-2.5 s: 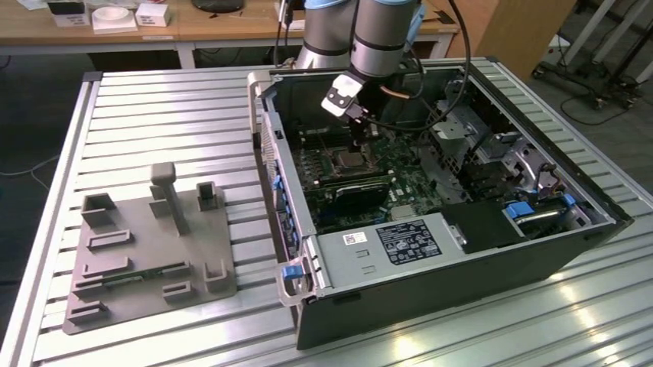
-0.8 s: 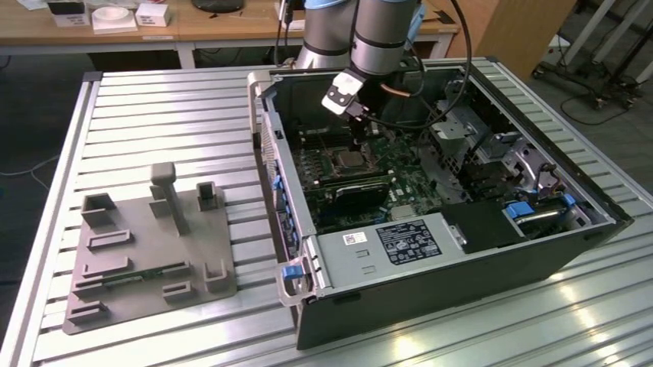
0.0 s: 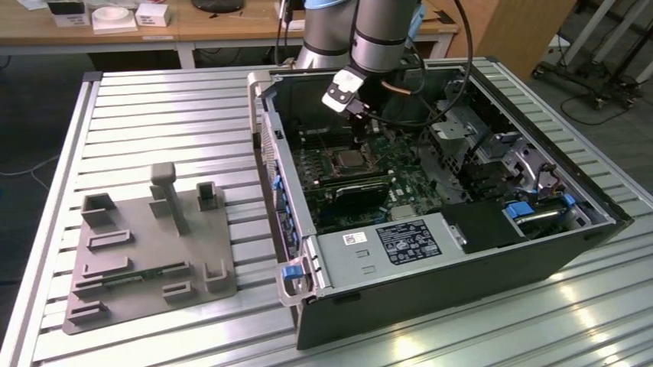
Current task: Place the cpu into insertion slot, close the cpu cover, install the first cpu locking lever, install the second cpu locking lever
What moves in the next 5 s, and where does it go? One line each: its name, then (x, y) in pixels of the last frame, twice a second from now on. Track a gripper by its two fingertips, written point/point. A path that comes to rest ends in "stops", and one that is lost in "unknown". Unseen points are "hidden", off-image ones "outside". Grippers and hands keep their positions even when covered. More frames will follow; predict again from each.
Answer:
gripper: (356, 151)/(356, 151) (356, 151)/(356, 151) (358, 151)/(358, 150) (358, 150)/(358, 150) (359, 145)/(359, 145) (360, 141)/(360, 141) stops

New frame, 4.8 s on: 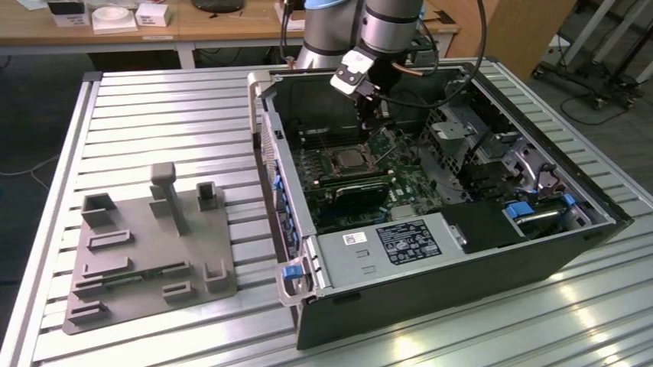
gripper: (363, 139)/(363, 139) (364, 138)/(363, 138) (364, 138)/(364, 138) (366, 137)/(366, 137) (366, 136)/(366, 136) (367, 133)/(367, 133) (370, 132)/(370, 132) (375, 132)/(375, 132) (377, 131)/(377, 131) stops

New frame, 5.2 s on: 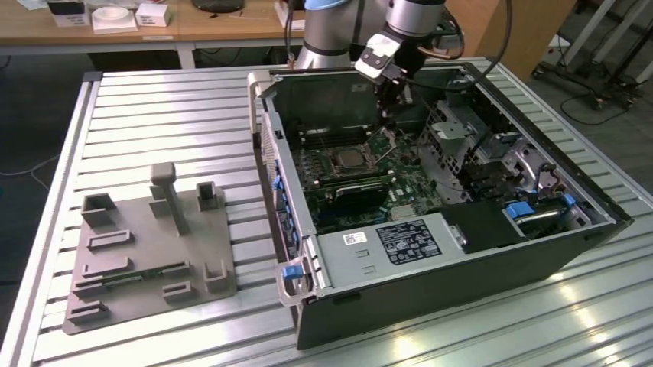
gripper: (382, 128)/(382, 127) (388, 127)/(388, 127) (393, 126)/(393, 126) (398, 126)/(398, 126) (401, 127)/(401, 127) (402, 130)/(402, 130) (402, 133)/(402, 133) (402, 136)/(402, 136) (401, 139)/(401, 139) stops

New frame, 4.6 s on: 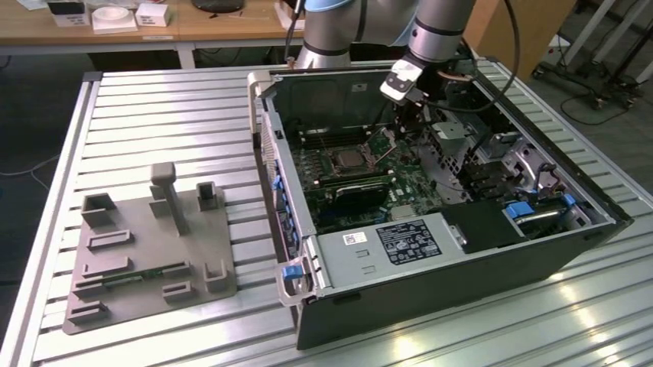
gripper: (399, 140)/(399, 140) (397, 141)/(397, 141) (397, 141)/(397, 141) (397, 141)/(397, 141) (395, 141)/(395, 141) (393, 141)/(393, 141) (390, 142)/(390, 142) (388, 142)/(388, 142) (385, 142)/(385, 142) stops

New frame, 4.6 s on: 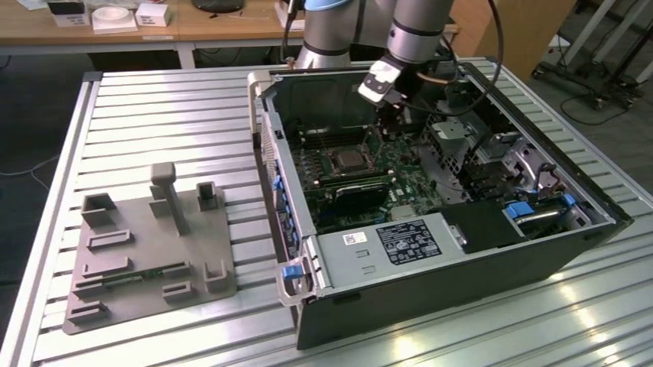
metal cpu locking lever: (377, 151) (377, 151) (376, 150) (375, 150) (374, 150) (372, 150) (370, 150) (368, 150) (366, 151) stops
gripper: (383, 143)/(383, 143) (380, 143)/(380, 143) (379, 143)/(379, 143) (377, 143)/(377, 143) (376, 144)/(376, 144) (373, 144)/(373, 144) (368, 145)/(368, 145) (362, 146)/(362, 146) (357, 147)/(357, 147) (351, 148)/(351, 148) (346, 149)/(346, 149)

